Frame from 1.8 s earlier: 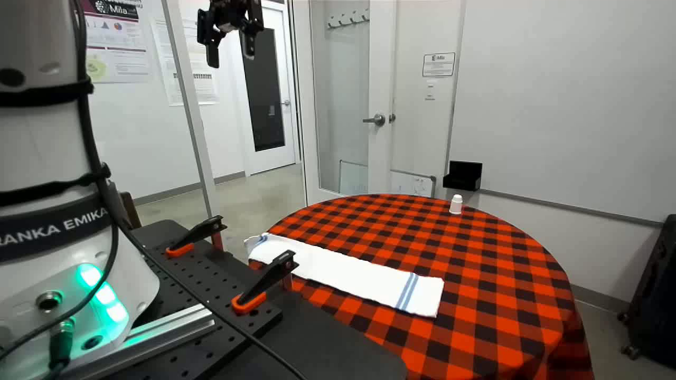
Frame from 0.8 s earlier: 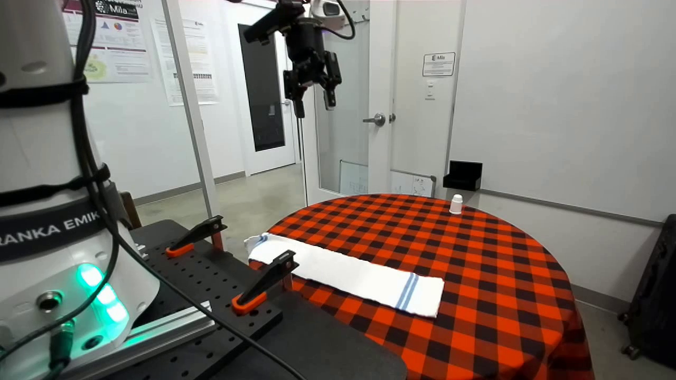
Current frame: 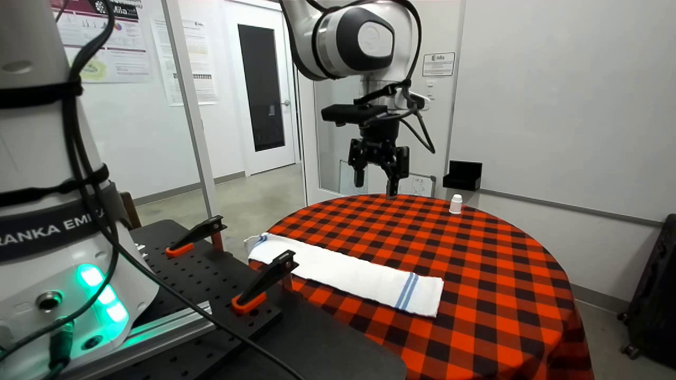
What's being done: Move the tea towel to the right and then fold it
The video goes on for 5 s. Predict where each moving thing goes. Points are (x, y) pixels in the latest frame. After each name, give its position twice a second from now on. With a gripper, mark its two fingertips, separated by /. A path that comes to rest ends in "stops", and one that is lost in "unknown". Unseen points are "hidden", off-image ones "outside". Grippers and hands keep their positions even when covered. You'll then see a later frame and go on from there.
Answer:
white tea towel with blue stripes: (346, 273) (346, 273) (346, 273) (346, 273) (346, 273) (346, 273) (346, 273) (345, 273) (342, 271) (337, 264) (348, 255)
gripper: (391, 198)/(361, 188) (419, 239)/(387, 226) (435, 266)/(404, 248) (445, 286)/(414, 267) (452, 297)/(421, 276) (445, 311)/(415, 288) (442, 317)/(413, 294) (432, 315)/(416, 301) (424, 305)/(422, 304) (433, 276)/(431, 275) (449, 219)/(446, 218)

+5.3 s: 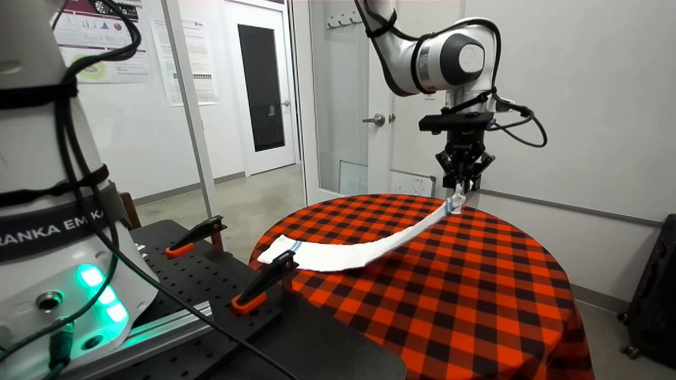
white tea towel with blue stripes: (356, 251) (403, 245) (461, 237) (456, 237) (447, 252) (434, 259) (424, 260) (414, 258) (406, 256) (398, 259) (390, 263)
gripper: (463, 196)/(461, 196) (509, 140)/(506, 140) (541, 78)/(537, 80) (499, 97)/(496, 98) (466, 125)/(463, 126) (433, 150)/(430, 150) (402, 170)/(399, 170) (376, 179)/(373, 178) (358, 168)/(356, 167) (346, 171)/(344, 171) (352, 188)/(350, 187)

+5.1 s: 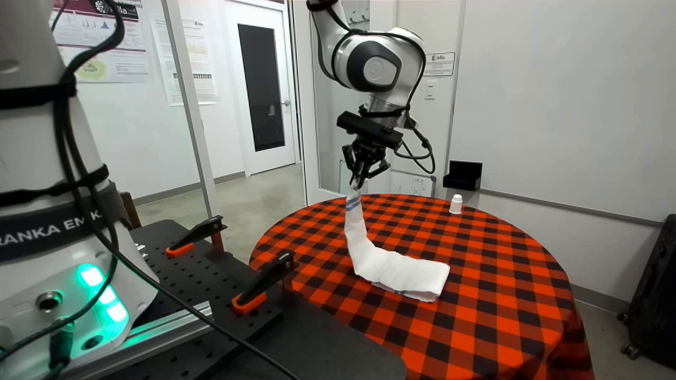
white tea towel with blue stripes: (389, 264) (399, 266) (405, 266) (408, 266) (410, 269) (412, 272) (414, 272) (411, 271) (408, 273) stops
gripper: (356, 190)/(354, 189) (395, 199)/(392, 198) (421, 202)/(418, 201) (429, 209)/(427, 209) (444, 219)/(441, 218) (454, 248)/(452, 247) (456, 254)/(454, 254) (405, 244)/(403, 244) (384, 252)/(381, 251) (378, 262)/(375, 261) (380, 262)/(362, 255)

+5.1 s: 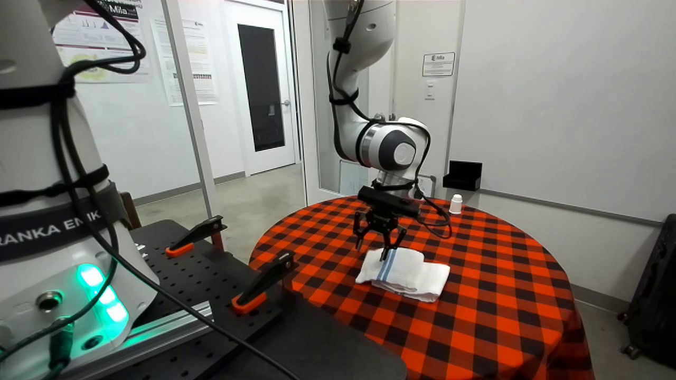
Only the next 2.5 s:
gripper: (381, 261)/(360, 253) (390, 244)/(360, 232) (378, 220)/(348, 209) (355, 191)/(329, 182) (345, 172)/(320, 166) (329, 159)/(307, 151)

